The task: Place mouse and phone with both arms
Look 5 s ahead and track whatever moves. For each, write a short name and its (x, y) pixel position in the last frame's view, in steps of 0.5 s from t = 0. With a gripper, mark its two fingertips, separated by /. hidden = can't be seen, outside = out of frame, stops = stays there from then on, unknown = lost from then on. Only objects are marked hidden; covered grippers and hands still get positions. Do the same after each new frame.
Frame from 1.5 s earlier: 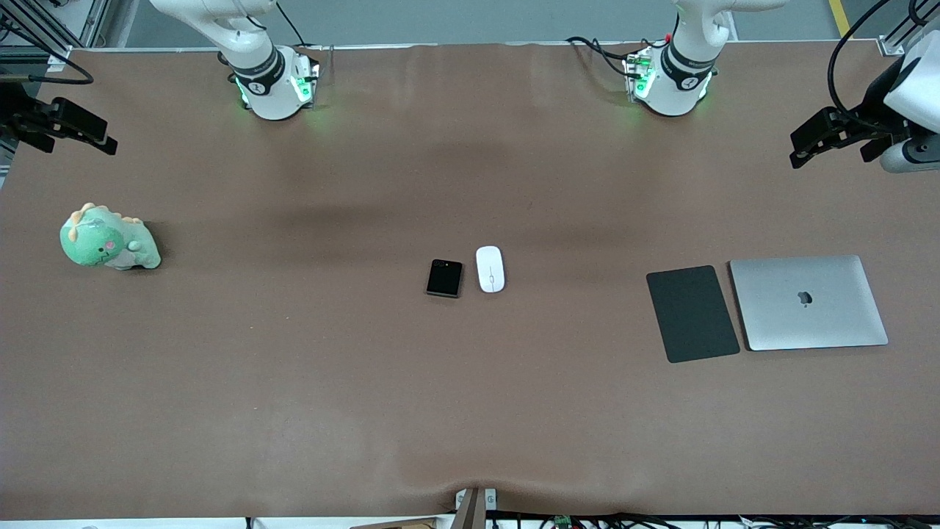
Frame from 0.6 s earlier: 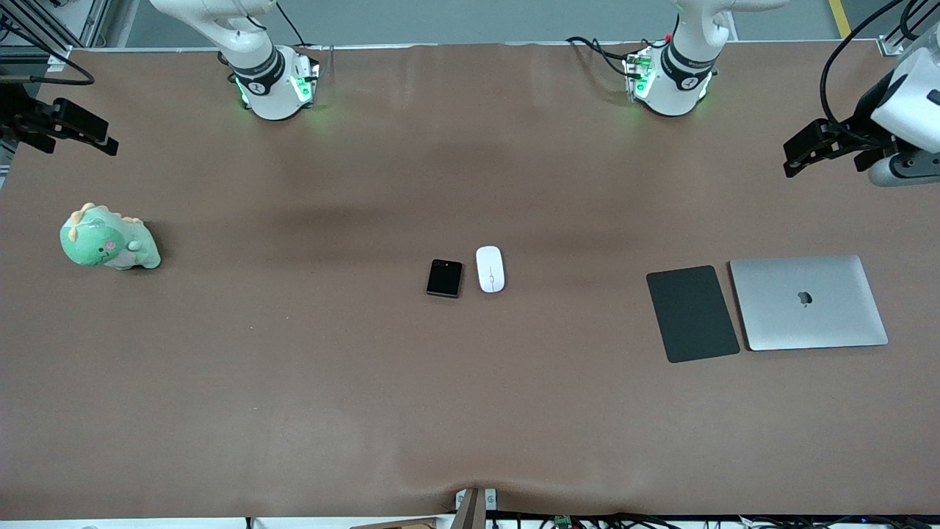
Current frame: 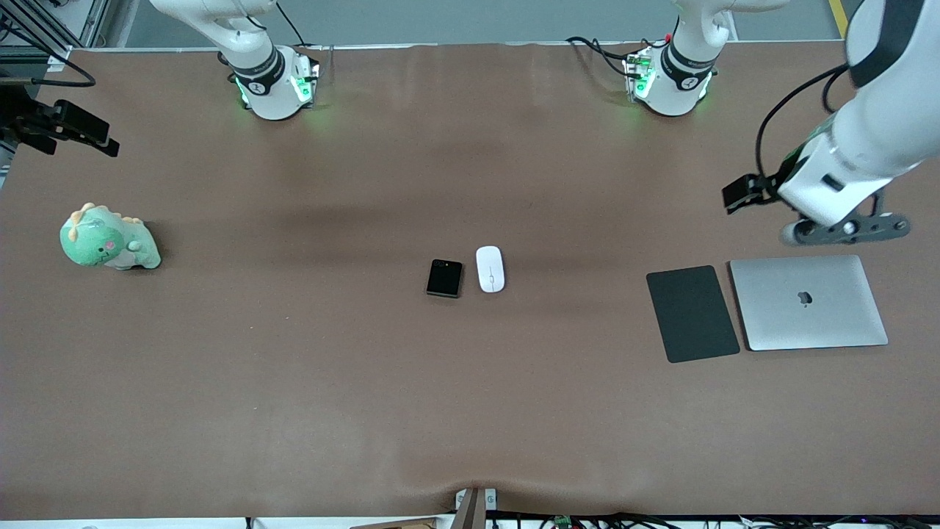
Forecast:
robot's left gripper: (732, 208)/(791, 203) (668, 254)/(720, 253) (585, 276)/(631, 274) (523, 277)/(565, 272) (488, 275)/(528, 269) (474, 273)/(510, 267) (470, 273)/(504, 268) (472, 274)/(503, 269) stops
robot's right gripper: (59, 149)/(116, 151) (65, 156)/(121, 158) (75, 169)/(131, 170) (83, 179)/(138, 180) (84, 180)/(139, 181) (119, 219)/(172, 218) (139, 240)/(190, 239) (151, 251)/(200, 251) (152, 251)/(201, 250) stops

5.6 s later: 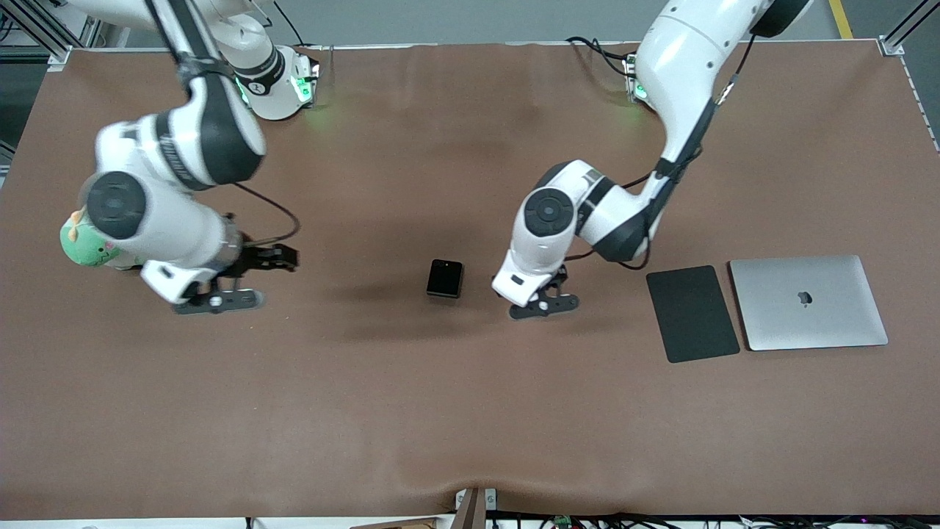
white computer mouse: hidden hidden (654, 313) (688, 315) stops
black folded phone: (445, 278) (445, 278) (445, 278) (445, 278) (445, 278) (444, 280) (426, 289) (335, 292) (226, 294) (175, 285) (177, 275)
robot's left gripper: (513, 296)/(539, 292) (565, 313)/(593, 309) (643, 323)/(671, 320) (682, 323)/(709, 318) (684, 323)/(708, 319) (683, 323)/(707, 318) (679, 321)/(703, 317) (679, 321)/(703, 318) (678, 321)/(705, 317) (676, 328)/(714, 322) (699, 334)/(741, 328)
robot's right gripper: (246, 271)/(294, 266) (372, 278)/(414, 278) (420, 282)/(458, 284) (422, 281)/(459, 285) (425, 279)/(462, 283) (429, 285)/(459, 288) (409, 291)/(440, 297) (323, 292)/(359, 296) (206, 303)/(242, 303) (160, 296)/(193, 293) (161, 283)/(191, 282)

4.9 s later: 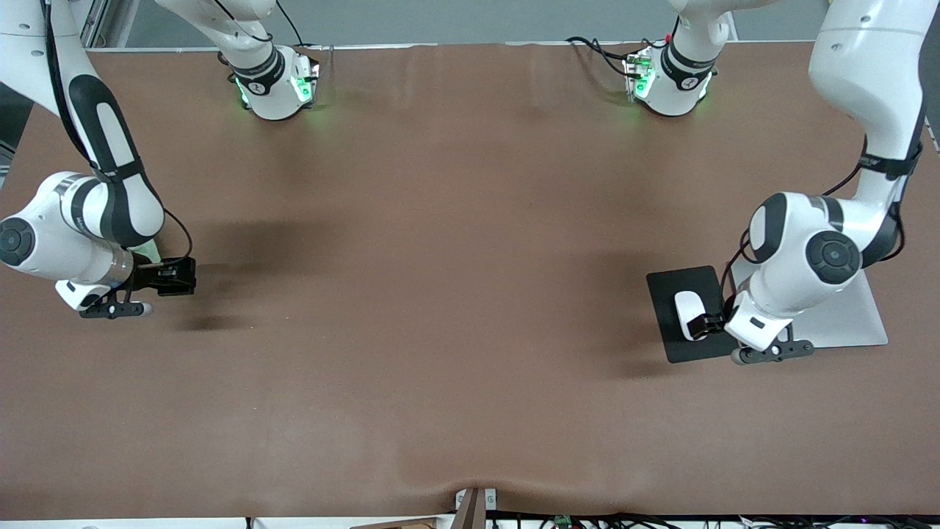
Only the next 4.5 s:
robot's left gripper: (695, 336)/(736, 330) (728, 317)/(777, 310) (754, 278)/(810, 269) (769, 230)/(830, 222) (776, 199)/(840, 192) (774, 186)/(838, 180) (775, 186)/(839, 180) (768, 182)/(830, 176) (770, 179)/(832, 173) (777, 177)/(839, 172)
robot's right gripper: (162, 285)/(192, 283) (167, 276)/(195, 275) (158, 275)/(188, 272) (144, 278)/(181, 276) (148, 289)/(190, 288) (134, 265)/(181, 265) (93, 209)/(145, 209) (41, 177)/(99, 182) stops

